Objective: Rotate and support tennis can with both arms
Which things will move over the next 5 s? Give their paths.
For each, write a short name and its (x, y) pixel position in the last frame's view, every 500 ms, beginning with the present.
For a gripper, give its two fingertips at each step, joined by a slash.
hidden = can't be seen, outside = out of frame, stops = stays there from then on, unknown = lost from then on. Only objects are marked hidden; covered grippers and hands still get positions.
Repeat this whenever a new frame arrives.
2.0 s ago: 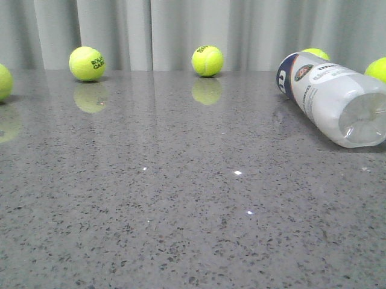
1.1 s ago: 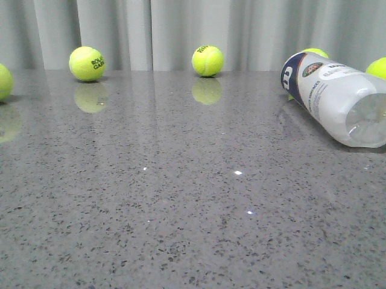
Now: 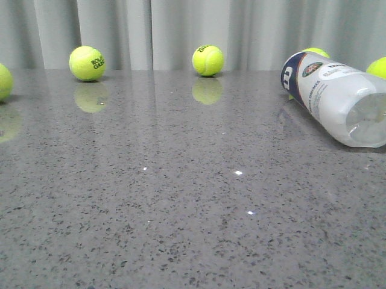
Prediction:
Wilson tennis ball can: (338, 98) (335, 98) (333, 98) (325, 83) (242, 81) (200, 93) (203, 100) (204, 103) (206, 108) (213, 132) (219, 155)
robot's right gripper: outside outside (306, 72)/(350, 85) (298, 81)/(334, 90) (228, 71)/(232, 62) (197, 99)/(196, 83) (200, 103)/(198, 82) (210, 29)/(213, 22) outside outside outside

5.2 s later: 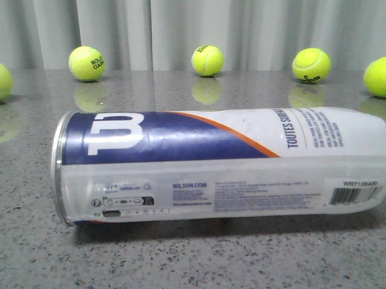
Wilson tennis ball can: (221, 165) (220, 158) (219, 150) (213, 131) (211, 108) (186, 68) (144, 31) (149, 44) (133, 54) (142, 54) (138, 54)
robot's left gripper: outside outside outside outside (83, 101)/(101, 60) (147, 28)/(148, 24) outside outside outside outside outside

